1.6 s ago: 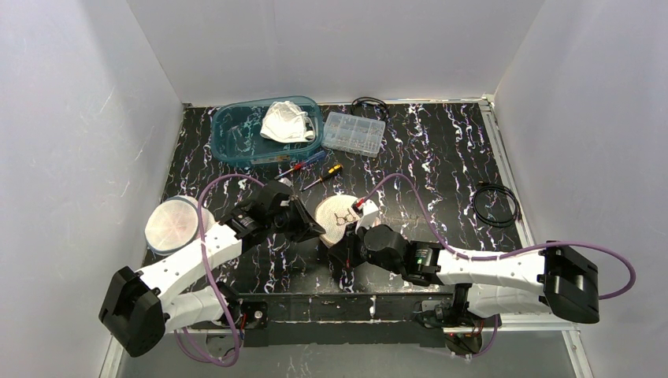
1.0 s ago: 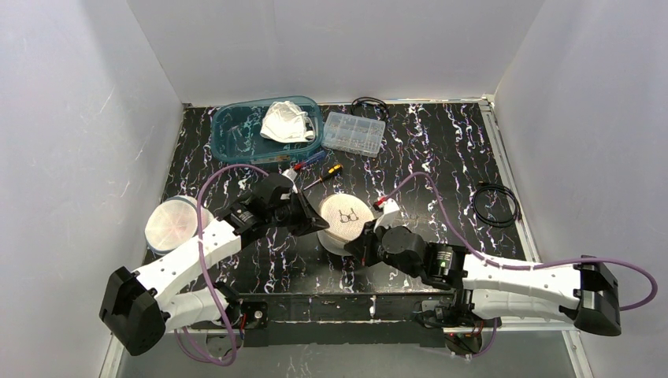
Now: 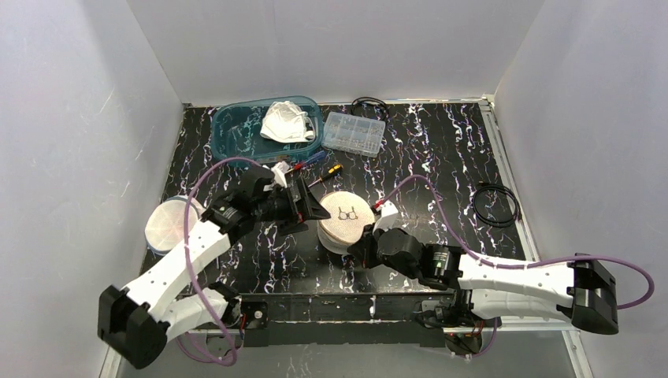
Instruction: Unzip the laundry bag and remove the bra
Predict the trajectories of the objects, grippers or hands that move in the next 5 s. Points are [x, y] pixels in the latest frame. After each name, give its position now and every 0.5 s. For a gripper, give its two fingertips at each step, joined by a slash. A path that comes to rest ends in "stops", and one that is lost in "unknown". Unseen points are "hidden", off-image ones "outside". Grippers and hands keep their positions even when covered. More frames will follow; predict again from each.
round white mesh laundry bag: [345, 223] [340, 223] [336, 222] [338, 224] [341, 224] [341, 223] [336, 223] [330, 223] [329, 225] [333, 226] [336, 222]
robot's left gripper: [309, 227]/[329, 215] [307, 243]/[324, 231] [319, 235]/[323, 231] [323, 229]/[323, 229] [325, 218]/[326, 218] [319, 223]/[330, 216] [301, 240]/[320, 229] [313, 240]/[325, 232] [318, 236]/[320, 235] [321, 232]/[322, 231] [325, 223]/[326, 222]
robot's right gripper: [349, 248]/[349, 248] [331, 250]/[331, 250] [329, 250]/[329, 250] [337, 246]/[337, 246] [354, 242]/[354, 242] [350, 247]/[350, 247] [336, 249]/[336, 249] [321, 251]/[321, 251] [322, 247]/[322, 247] [337, 247]/[337, 247] [350, 244]/[350, 244]

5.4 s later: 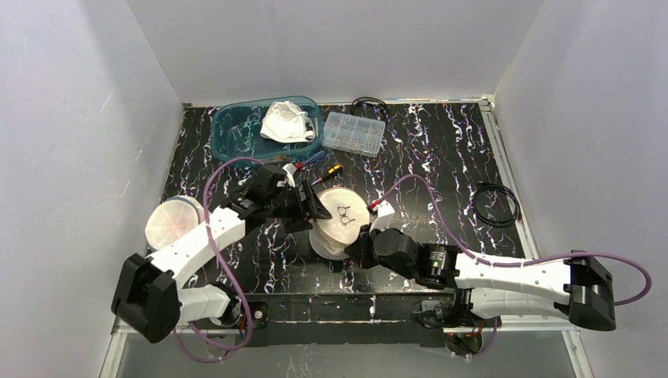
robot's left gripper: [313, 226]/[330, 216] [299, 246]/[315, 234] [309, 243]/[318, 235] [316, 234]/[317, 234] [323, 230]/[324, 229] [313, 230]/[330, 219] [311, 241]/[326, 231] [315, 237]/[322, 233] [320, 232]/[320, 231] stops
robot's right gripper: [346, 248]/[346, 248] [329, 251]/[329, 251] [315, 251]/[315, 251] [321, 246]/[322, 246] [342, 245]/[342, 245] [347, 247]/[347, 247] [333, 249]/[333, 249] [324, 248]/[325, 248] [331, 245]/[331, 245] [340, 247]/[340, 247] [336, 248]/[346, 246]

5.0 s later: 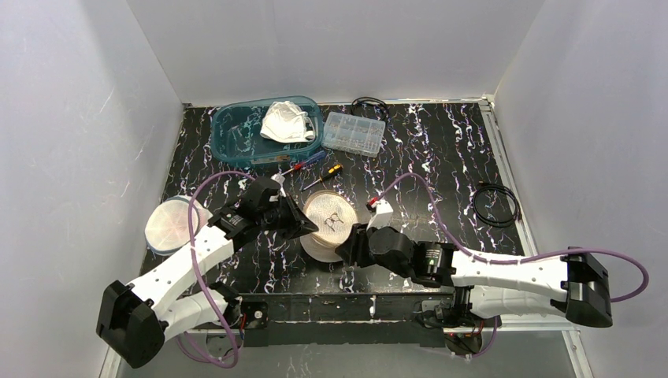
round white mesh laundry bag: [329, 226] [327, 227] [323, 226] [316, 217] [326, 232] [337, 246] [339, 244] [337, 235] [334, 227] [333, 232] [332, 232]
orange bra with black straps: hidden hidden hidden [311, 222] hidden hidden hidden hidden hidden [329, 233] [329, 233]
robot's left gripper: [316, 228]/[317, 228] [313, 232]/[314, 232] [310, 233]/[311, 233] [284, 237]/[301, 228] [250, 225]/[272, 220] [271, 247]/[291, 243] [297, 247]/[313, 243] [304, 252]/[305, 252] [303, 227]/[304, 227] [301, 232]/[301, 232] [302, 232]/[303, 232]
robot's right gripper: [335, 249]/[347, 246] [335, 242]/[354, 249] [332, 231]/[340, 238] [327, 212]/[327, 212] [321, 206]/[321, 206] [355, 233]/[355, 233] [358, 232]/[358, 232] [362, 235]/[362, 235] [360, 220]/[360, 220] [369, 219]/[386, 218] [316, 234]/[343, 220]

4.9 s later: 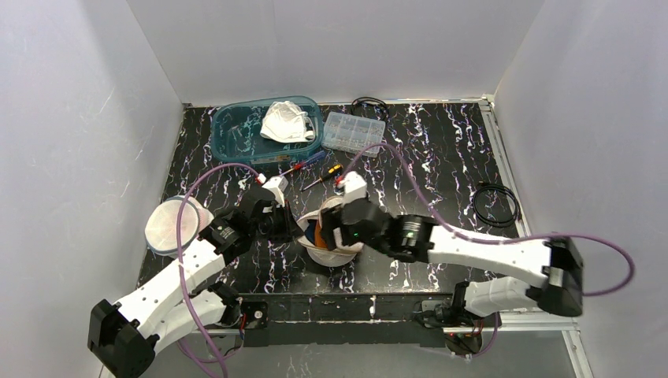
round white mesh laundry bag: [332, 232] [332, 233] [332, 227] [340, 218] [354, 226] [356, 235] [353, 239] stops
robot's left gripper: [302, 232]/[303, 232] [301, 233]/[302, 233] [301, 233]/[302, 233] [311, 207]/[312, 207] [306, 228]/[307, 228] [304, 231]/[305, 231] [299, 236]/[300, 236] [298, 243]/[299, 243] stops
robot's right gripper: [322, 231]/[347, 219] [320, 230]/[340, 220] [348, 215]/[348, 215] [386, 190]/[386, 190] [401, 215]/[414, 217] [355, 215]/[369, 211] [324, 245]/[334, 238] [326, 260]/[340, 251] [302, 237]/[324, 228] [304, 236]/[327, 229] [308, 234]/[326, 230]

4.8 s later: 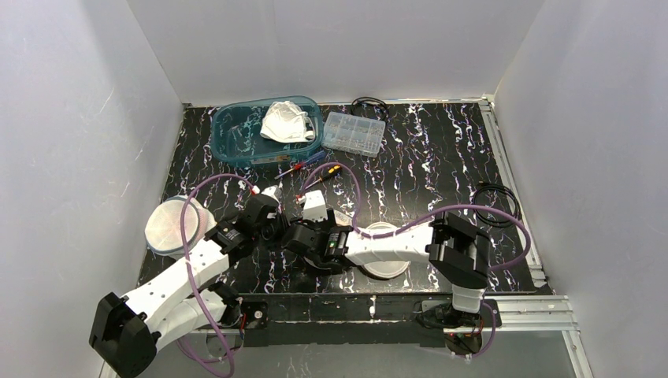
orange bra with black straps: hidden [332, 235] [332, 235] [336, 230] [327, 224] [330, 214] [332, 208] [344, 203] [354, 203] [353, 186] [353, 182]
robot's left gripper: [297, 241]/[297, 241] [295, 244]/[296, 244] [296, 244]/[296, 244] [300, 241]/[300, 241] [309, 226]/[310, 226] [311, 223]/[312, 223] [314, 218]/[314, 218] [311, 219]/[312, 219] [290, 215]/[313, 210] [285, 187]/[313, 179] [323, 170]/[343, 149]
robot's right gripper: [304, 235]/[325, 229] [320, 233]/[324, 232] [328, 232]/[328, 232] [330, 229]/[330, 229] [316, 229]/[316, 229] [326, 218]/[326, 218] [335, 203]/[335, 203] [344, 199]/[344, 199] [353, 201]/[353, 201] [351, 185]/[351, 185] [356, 185]/[356, 185]

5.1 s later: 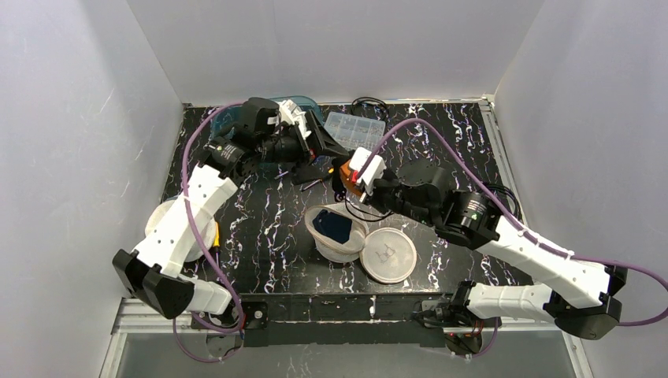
orange bra with black straps: [353, 181] [345, 176] [343, 165] [317, 133] [294, 106] [291, 101] [284, 125] [282, 135] stops
robot's left gripper: [326, 174]/[347, 153] [341, 178]/[349, 170] [345, 177]/[346, 176] [290, 130]/[291, 129] [282, 96]/[283, 95] [278, 101]/[279, 101] [270, 127]/[275, 123] [253, 121]/[266, 114] [276, 133]/[281, 131] [279, 147]/[303, 140] [291, 215]/[311, 209]
robot's right gripper: [355, 184]/[355, 184] [348, 187]/[348, 187] [338, 207]/[354, 173] [354, 191]/[380, 162] [349, 234]/[369, 212] [350, 234]/[371, 212] [350, 234]/[372, 212] [348, 234]/[369, 212] [350, 231]/[373, 211] [343, 223]/[367, 210] [328, 240]/[338, 234]

